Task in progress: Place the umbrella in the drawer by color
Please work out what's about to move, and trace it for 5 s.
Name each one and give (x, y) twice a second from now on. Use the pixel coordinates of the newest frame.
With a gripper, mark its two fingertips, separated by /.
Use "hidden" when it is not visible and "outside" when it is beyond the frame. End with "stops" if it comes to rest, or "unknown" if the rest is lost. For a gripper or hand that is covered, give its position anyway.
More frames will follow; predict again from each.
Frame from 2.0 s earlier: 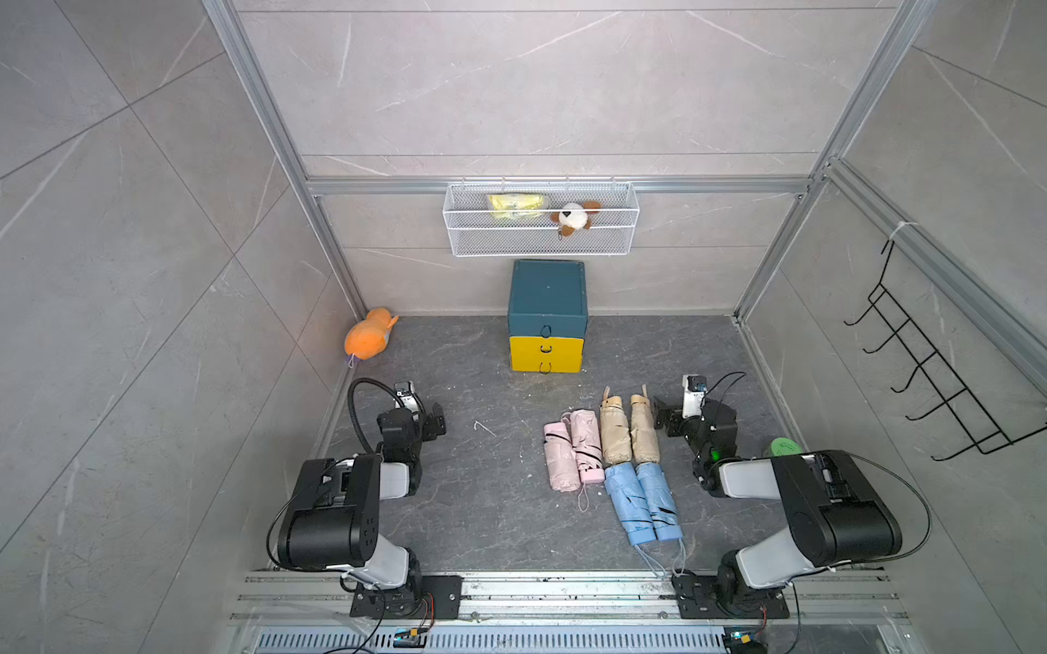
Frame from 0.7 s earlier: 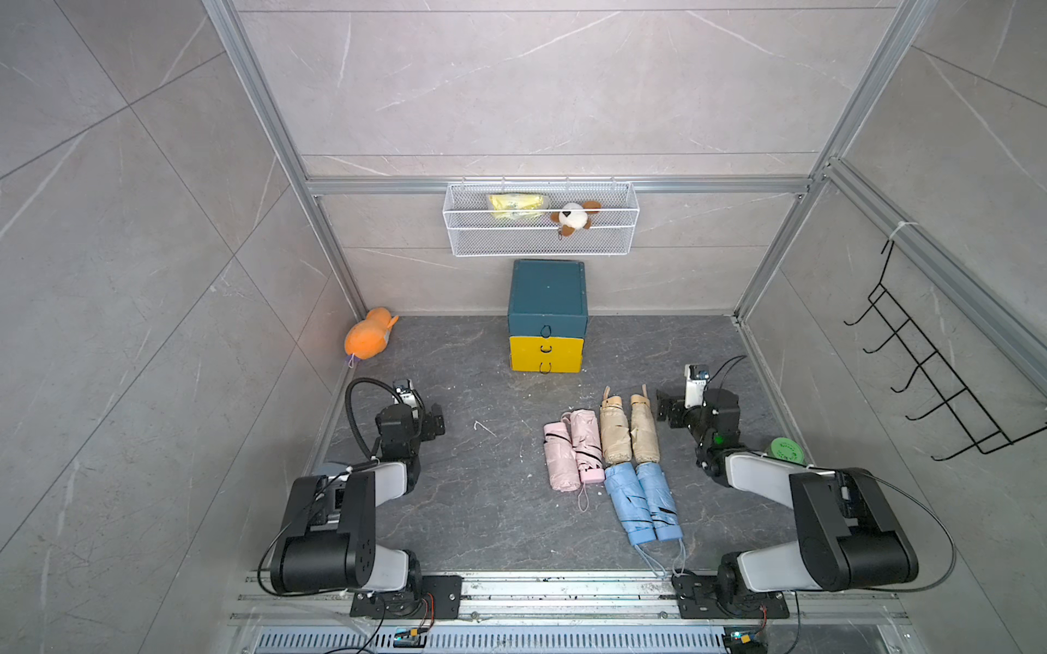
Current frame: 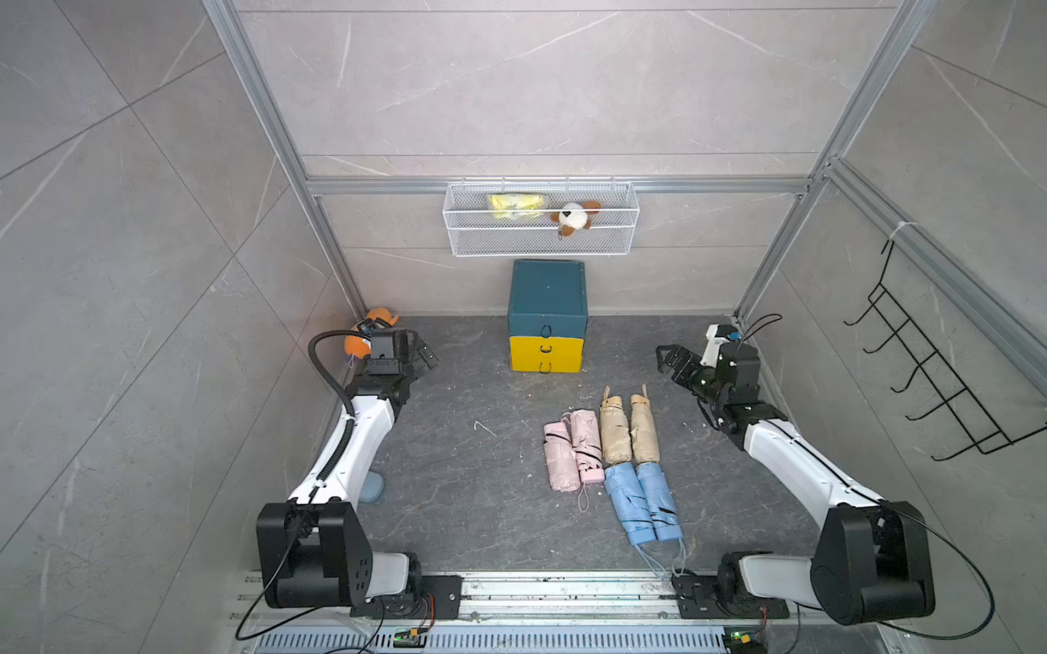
teal and yellow drawer cabinet: (548, 316) (548, 316) (548, 316) (548, 316) (545, 316) (528, 322) (505, 345) (496, 358) (491, 368) stops
teal drawer: (548, 301) (548, 301) (548, 301) (548, 301) (545, 301) (528, 307) (504, 330) (494, 343) (490, 352) stops
robot's left gripper: (386, 374)/(422, 350) (412, 344)/(445, 322) (449, 319)/(483, 304) (494, 310)/(527, 300) (506, 313)/(536, 303) (494, 328)/(523, 316) (475, 359)/(508, 346) (464, 379)/(498, 363) (465, 389)/(501, 371) (456, 391)/(490, 371) (447, 381)/(480, 359)
robot's right gripper: (658, 349)/(687, 365) (640, 330)/(669, 345) (621, 300)/(647, 315) (573, 293)/(599, 304) (557, 301)/(582, 312) (541, 306)/(564, 315) (518, 330)/(542, 333) (506, 346)/(530, 345) (501, 352)/(528, 348) (504, 354)/(535, 344) (530, 387)/(559, 377)

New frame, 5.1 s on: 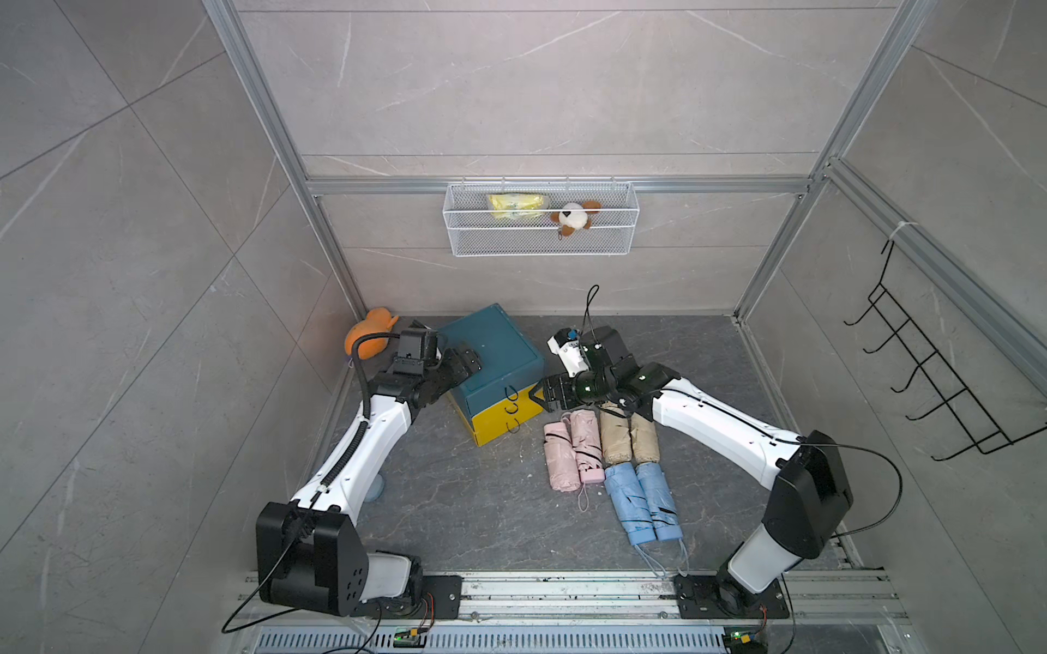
teal drawer: (489, 355) (489, 353) (487, 348) (486, 347) (486, 347) (486, 347) (494, 353) (511, 369) (524, 381) stops
robot's right gripper: (530, 395)/(557, 387) (514, 378)/(535, 374) (518, 361)/(540, 359) (519, 373)/(536, 373) (511, 375)/(523, 377) (513, 373)/(515, 373) (520, 380)/(522, 380) (536, 395)/(537, 395) (551, 410)/(552, 410) (550, 414)/(565, 412) (568, 412)/(590, 407)

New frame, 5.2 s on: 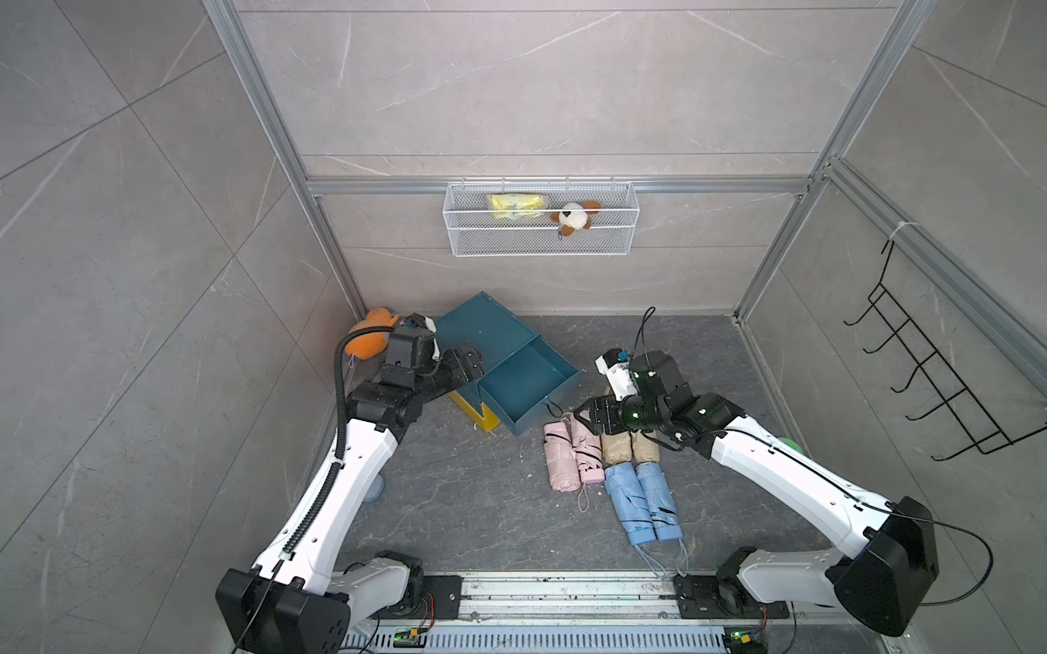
pink folded umbrella: (586, 446) (586, 446) (586, 446) (586, 446) (589, 444) (604, 437) (615, 408) (616, 386) (612, 376) (609, 366) (603, 367)
robot's left gripper: (446, 374)/(483, 355) (504, 431)/(544, 436) (523, 459)/(564, 476) (524, 460)/(564, 477) (526, 458)/(565, 475) (541, 432)/(583, 450) (565, 404)/(607, 422) (574, 395)/(612, 409) (585, 391)/(622, 404) (592, 382)/(627, 393) (605, 383)/(621, 389)
robot's right gripper: (575, 415)/(600, 409) (572, 441)/(599, 435) (572, 441)/(600, 437) (572, 443)/(599, 439) (580, 442)/(597, 440) (590, 432)/(607, 429) (606, 403)/(625, 401) (603, 373)/(620, 373) (597, 362)/(611, 365) stops

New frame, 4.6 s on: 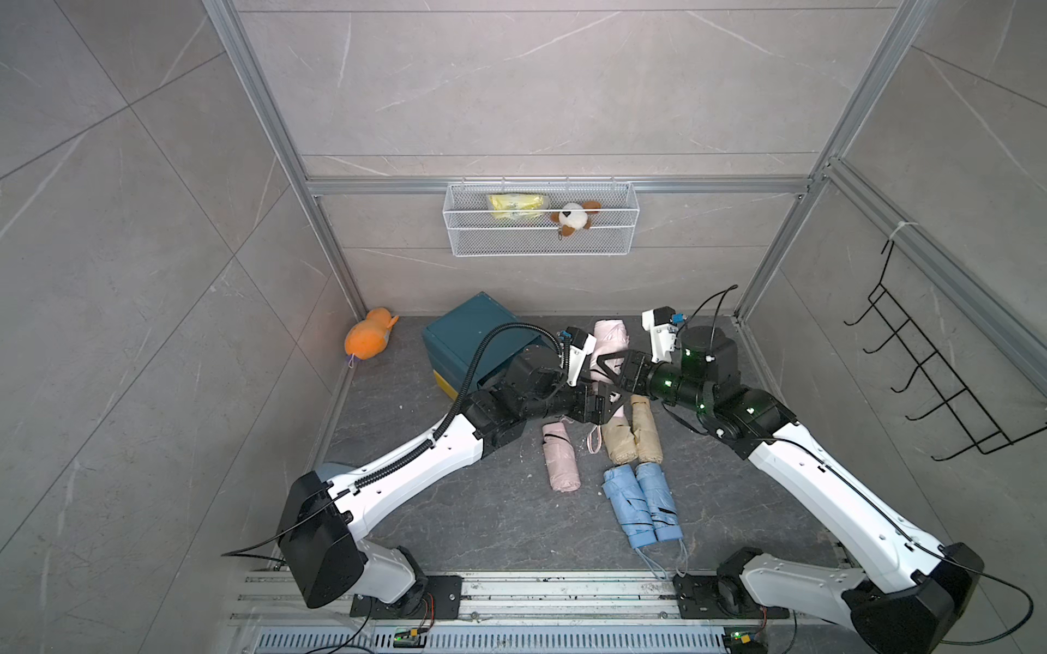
pink folded umbrella: (609, 366) (602, 367) (595, 368) (592, 377) (588, 382) (588, 384) (579, 375) (558, 362) (523, 366) (519, 370) (523, 378)
robot's left gripper: (593, 382)/(626, 393) (606, 384)/(619, 388) (593, 384)/(604, 387) (589, 401)/(600, 405) (584, 401)/(595, 405) (582, 402)/(594, 407) (560, 384)/(593, 396) (502, 382)/(542, 387) (488, 415)/(528, 418) stops
robot's right gripper: (598, 360)/(611, 363) (595, 359)/(612, 363) (606, 350)/(630, 355) (596, 348)/(619, 353) (592, 347)/(612, 354) (583, 350)/(595, 357) (581, 347)/(589, 353) (556, 327)/(564, 333) (528, 334)/(539, 338) (523, 339)/(535, 342) (519, 352)/(537, 354)

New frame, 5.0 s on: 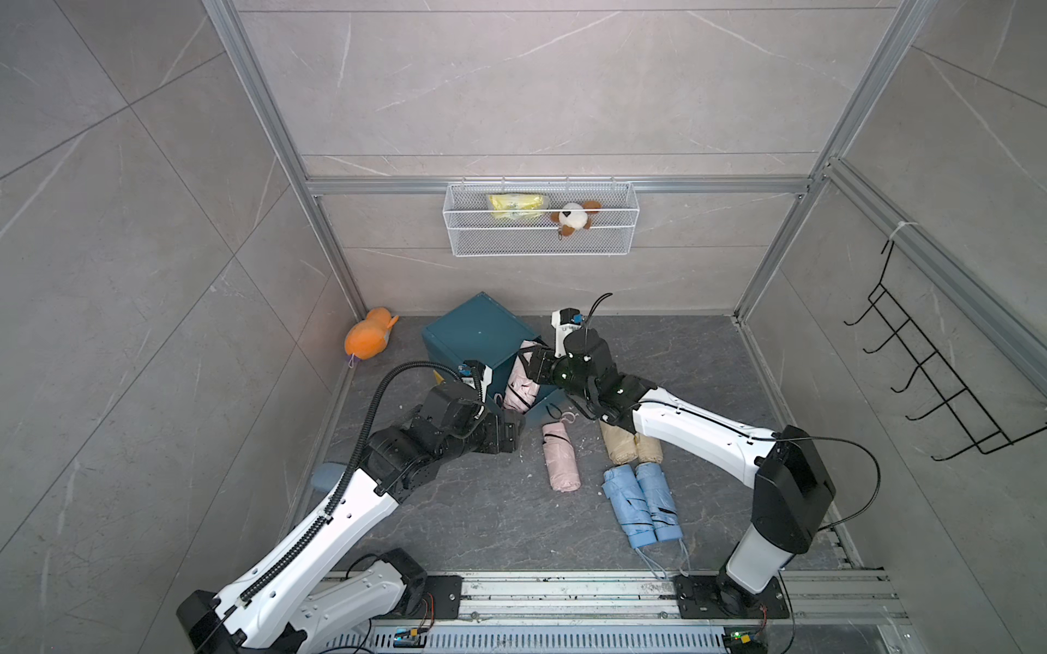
pink folded umbrella: (561, 456) (561, 456) (561, 456) (561, 456) (561, 456) (561, 456) (562, 457) (577, 456) (593, 436) (596, 404) (585, 387)
robot's left gripper: (482, 418)/(523, 420) (484, 417)/(525, 419) (487, 422)/(527, 424) (486, 452)/(525, 455) (489, 461)/(526, 464) (489, 462)/(526, 466) (489, 462)/(525, 465) (493, 460)/(529, 463) (509, 438)/(546, 441) (541, 402)/(578, 403) (565, 387)/(598, 384)
robot's right gripper: (519, 352)/(537, 354) (525, 348)/(552, 348) (551, 351)/(582, 349) (551, 420)/(581, 411) (549, 455)/(580, 448) (549, 464)/(579, 459) (552, 465)/(572, 462) (573, 468)/(589, 465) (601, 453)/(618, 449) (589, 414)/(605, 410) (579, 399)/(594, 396)

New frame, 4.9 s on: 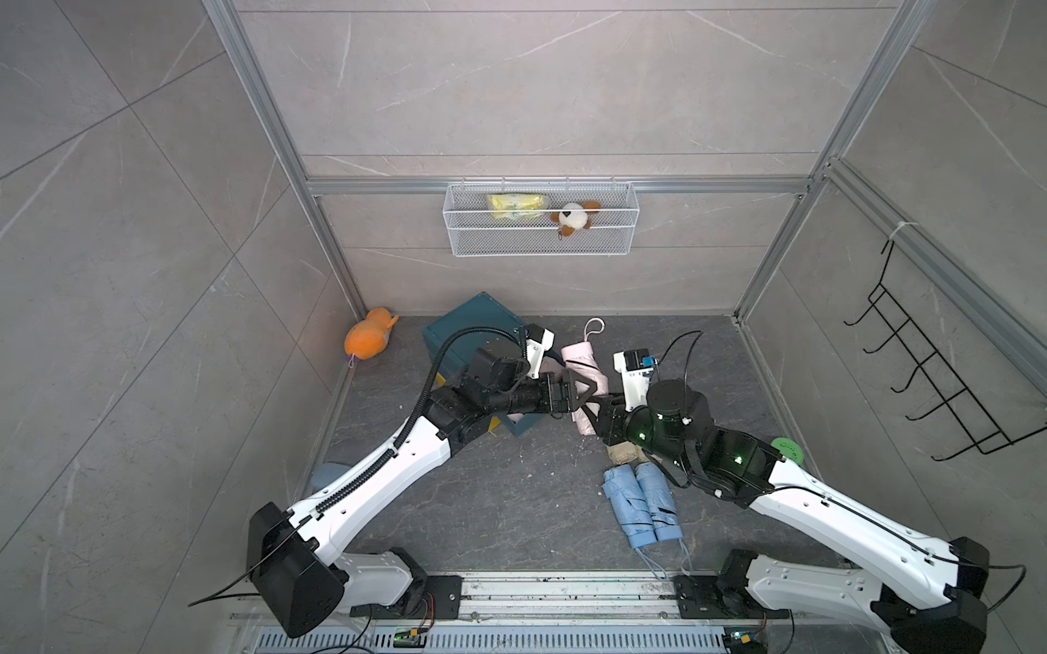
pink folded umbrella: (586, 387) (583, 385) (581, 382) (572, 391) (575, 393) (577, 392) (579, 392) (571, 388) (560, 378) (540, 366) (524, 364)
robot's left gripper: (562, 390)/(596, 387) (581, 379)/(600, 377) (584, 377)/(594, 375) (569, 390)/(578, 390) (578, 388)/(586, 389) (581, 387)/(588, 388) (582, 389)/(589, 390) (567, 384)/(590, 387) (543, 374)/(570, 377) (502, 397)/(534, 400) (491, 418)/(523, 420)
robot's right gripper: (580, 400)/(596, 396) (577, 395)/(591, 393) (576, 391)/(592, 390) (588, 372)/(615, 372) (567, 361)/(591, 361) (565, 362)/(588, 364) (564, 361)/(576, 363) (567, 359)/(575, 360) (555, 345)/(561, 348) (551, 320)/(557, 324) (525, 337)/(530, 340)

